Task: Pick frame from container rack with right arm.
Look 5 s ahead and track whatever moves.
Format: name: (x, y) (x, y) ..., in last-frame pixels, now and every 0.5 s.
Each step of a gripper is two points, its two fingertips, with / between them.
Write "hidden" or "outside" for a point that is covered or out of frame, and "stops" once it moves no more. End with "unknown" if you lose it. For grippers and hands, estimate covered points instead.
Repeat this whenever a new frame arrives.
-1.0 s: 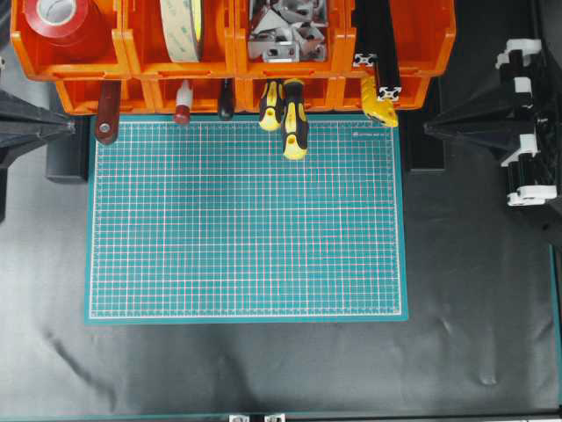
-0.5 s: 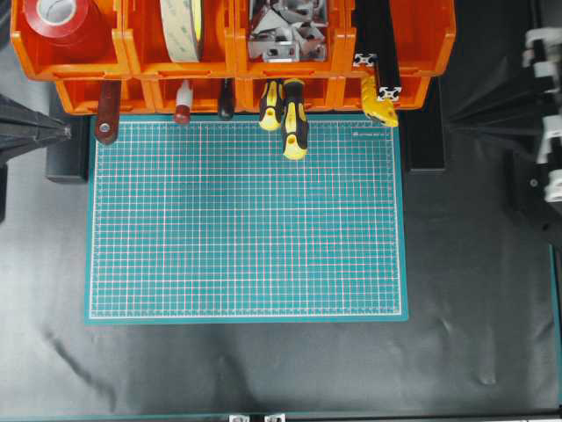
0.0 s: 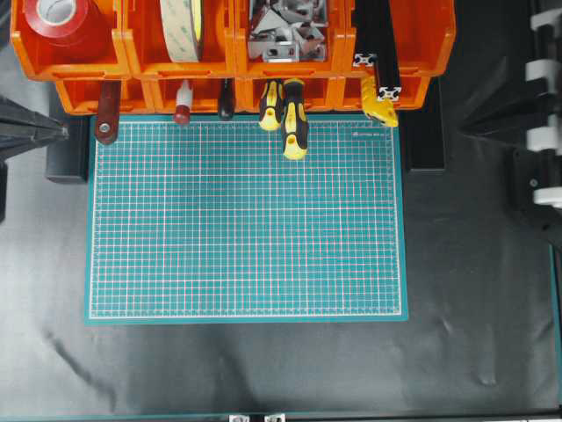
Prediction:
black aluminum extrusion frame: (383, 40) (383, 40) (383, 40) (383, 40) (383, 40) (390, 44) (380, 101) (336, 216) (307, 263) (285, 244) (263, 225)
robot's left gripper: (50, 114)/(49, 122) (50, 114)/(50, 122) (50, 112)/(49, 120) (52, 114)/(51, 121) (52, 114)/(51, 122) (49, 114)/(48, 121) (49, 114)/(48, 121) (27, 96)/(27, 104) (18, 94)/(17, 102) (15, 95)/(14, 103) (4, 93)/(4, 101)
robot's right gripper: (461, 133)/(460, 121) (457, 102)/(460, 91) (427, 150)/(441, 101) (379, 136)/(390, 85) (374, 108)/(386, 57) (378, 102)/(382, 82) (400, 138)/(409, 121) (369, 306)/(365, 298) (337, 304)/(326, 296) (286, 245)/(274, 233) (278, 261)/(266, 247)

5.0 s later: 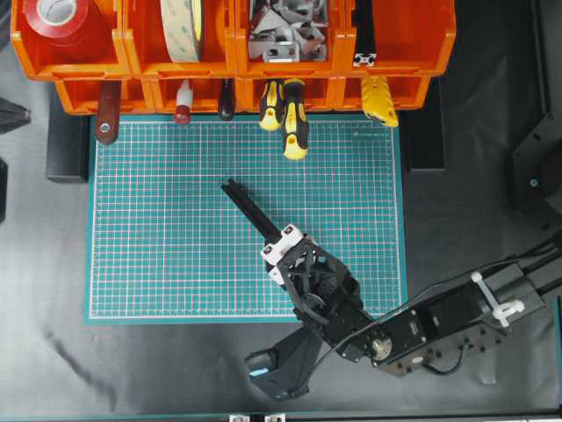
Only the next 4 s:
robot's left gripper: (4, 93)/(4, 101) outside outside outside outside outside outside outside outside
robot's right gripper: (278, 261)/(266, 247) (285, 278)/(268, 256) (294, 295)/(266, 254) (298, 281)/(296, 217) (349, 264)/(347, 186) (429, 205)/(423, 127) (481, 185)/(471, 109) (479, 180)/(472, 110) (481, 176)/(475, 107)

